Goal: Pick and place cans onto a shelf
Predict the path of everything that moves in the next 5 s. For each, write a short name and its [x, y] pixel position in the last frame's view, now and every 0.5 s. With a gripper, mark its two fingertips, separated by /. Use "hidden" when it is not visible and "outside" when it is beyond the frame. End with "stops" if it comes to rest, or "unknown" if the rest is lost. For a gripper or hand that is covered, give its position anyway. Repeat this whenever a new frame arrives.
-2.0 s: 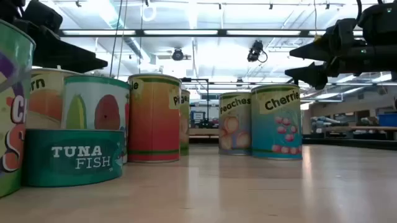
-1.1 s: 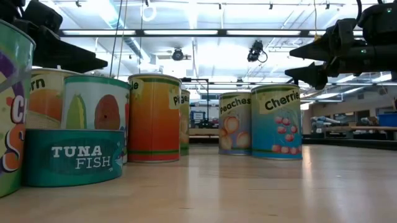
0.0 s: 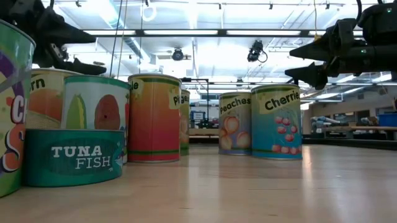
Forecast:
orange corn can: [51, 116] [51, 116] [51, 116] [51, 116] [51, 116] [51, 116] [51, 116] [51, 116] [53, 115] [55, 110] [140, 91]
robot's left gripper: [106, 71]/[96, 41] [102, 54]/[76, 15] [99, 39]/outside [97, 42]/[61, 2] [82, 52]/[41, 7] [6, 80]/outside [33, 117]/outside [66, 116]/[8, 112] [82, 109]/[31, 94] [75, 104]/[43, 89] [152, 70]/[152, 68]
robot's right gripper: [288, 55]/[284, 73] [288, 55]/[284, 73] [291, 33]/[283, 61] [285, 44]/[284, 69] [286, 26]/[278, 50] [283, 18]/[272, 40] [278, 29]/[267, 46] [275, 22]/[265, 39] [275, 21]/[265, 38] [274, 21]/[265, 38] [272, 24]/[264, 40]

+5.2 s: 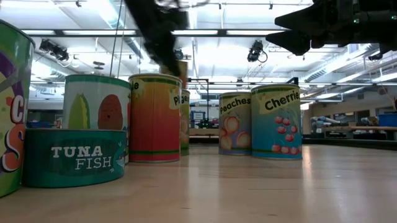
orange corn can: [174, 83] [197, 108] [196, 110] [194, 112] [194, 112] [194, 112] [194, 112] [188, 112] hidden hidden hidden
robot's left gripper: [176, 77]/[181, 76] [199, 103]/[206, 101] [196, 108]/[203, 106] [197, 98]/[204, 98] [194, 95]/[201, 99] [210, 88]/[217, 90] [206, 89]/[216, 99] [193, 95]/[201, 106] [183, 98]/[190, 109] [187, 88]/[192, 99] [181, 81]/[177, 74]

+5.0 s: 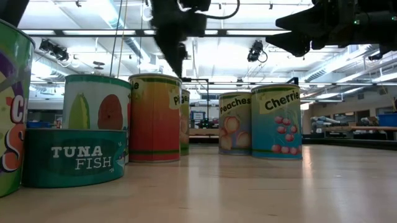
robot's left gripper: [181, 81]/[177, 74] [132, 69]/[119, 53] [131, 57]/[120, 50] [133, 36]/[124, 2] outside outside outside outside [17, 60]/outside [35, 64]/outside [39, 66]/outside
robot's right gripper: [273, 25]/[264, 41] [273, 25]/[264, 41] [274, 28]/[264, 43] [273, 29]/[264, 44] [279, 15]/[266, 34] [280, 11]/[266, 31] stops

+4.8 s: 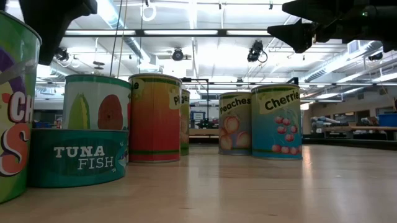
white and green vegetable can: [96, 121] [96, 121] [96, 121] [96, 121] [96, 121] [96, 121] [96, 121] [94, 117] [89, 107] [145, 85] [187, 80]
robot's left gripper: [40, 65]/outside [50, 66]/outside [77, 39]/[72, 40] [64, 72]/[75, 60] [79, 68]/[89, 28] [47, 104]/[39, 77] [83, 101]/[89, 76] [107, 115]/[119, 102] [102, 101]/[104, 91] [155, 66]/[159, 61] [190, 82]/[198, 76]

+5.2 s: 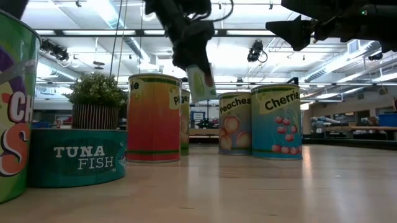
white and green vegetable can: [201, 82] [195, 93] [188, 104] [183, 112] [184, 113] [184, 113] [184, 113] hidden hidden hidden hidden
robot's left gripper: [201, 83]/[209, 76] [188, 107]/[193, 106] [187, 107]/[193, 106] [186, 107]/[193, 107] [184, 107]/[193, 107] [194, 92]/[201, 93] [195, 90]/[205, 100] [175, 93]/[184, 104] [174, 91]/[181, 98] [170, 78]/[174, 82] [146, 52]/[143, 56]
robot's right gripper: [279, 5]/[264, 27] [279, 6]/[264, 28] [280, 6]/[264, 28] [280, 5]/[264, 28] [280, 6]/[264, 28] [280, 6]/[264, 28] [280, 5]/[264, 28] [280, 4]/[264, 27] [280, 7]/[264, 30] [271, 14]/[254, 37] [236, 18]/[227, 39]

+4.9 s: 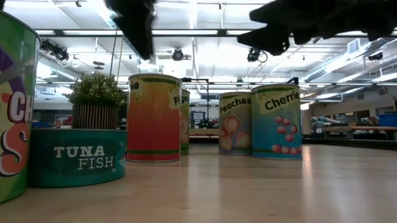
peaches can: [239, 123] [239, 123] [239, 123] [239, 123] [239, 123] [243, 123] [235, 112] [224, 97] [219, 98] [217, 103] [221, 109]
blue cherries can: [277, 121] [277, 121] [277, 121] [277, 121] [277, 121] [277, 121] [282, 121] [288, 121] stops
robot's left gripper: [153, 57]/[150, 62] [137, 56]/[132, 54] [131, 47]/[126, 40] [133, 15]/[135, 7] [128, 1]/outside [131, 9]/outside [131, 8]/outside [134, 5]/outside [133, 7]/outside [132, 18]/[126, 5] [132, 17]/[125, 3]
robot's right gripper: [246, 20]/[235, 41] [202, 26]/[199, 42] [215, 67]/[212, 75] [211, 82]/[215, 90] [215, 82]/[224, 89] [219, 115]/[229, 116] [234, 119]/[243, 123] [213, 92]/[220, 98] [199, 79]/[205, 83] [207, 93]/[212, 96] [213, 106]/[218, 108]

